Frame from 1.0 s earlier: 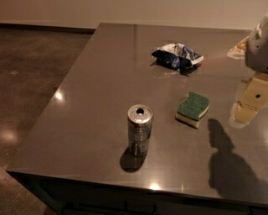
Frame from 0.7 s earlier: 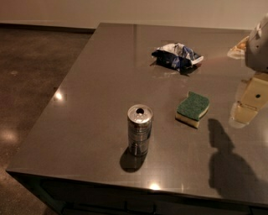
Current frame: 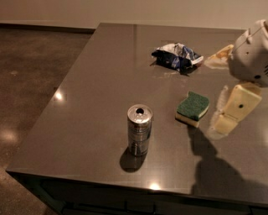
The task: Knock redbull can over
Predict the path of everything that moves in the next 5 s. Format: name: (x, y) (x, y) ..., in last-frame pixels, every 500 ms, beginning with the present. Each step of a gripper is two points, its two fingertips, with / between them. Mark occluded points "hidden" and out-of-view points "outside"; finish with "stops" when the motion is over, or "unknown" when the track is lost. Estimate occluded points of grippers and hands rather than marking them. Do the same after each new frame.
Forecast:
silver and blue Red Bull can: (139, 130) (139, 130) (139, 130) (139, 130) (139, 129) (139, 126) (141, 116) (144, 104) (146, 96) (143, 96) (139, 99)
robot gripper: (213, 135)/(205, 63) (173, 144)/(175, 75) (149, 148)/(156, 82) (141, 154)/(151, 89) (135, 144)/(143, 98) (131, 130)/(136, 104) (133, 118)/(137, 93) (136, 106)/(139, 81) (137, 98)/(139, 74) (135, 99)/(136, 77) (132, 104)/(133, 82)

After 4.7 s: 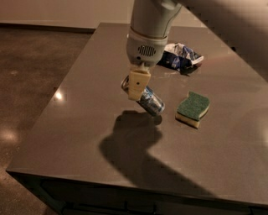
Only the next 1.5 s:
silver and blue Red Bull can: (142, 96) (137, 100) (131, 104) (127, 106)
robot gripper: (134, 99)/(135, 78) (131, 106)/(132, 84) (128, 112)/(129, 91) (126, 117)/(127, 95)

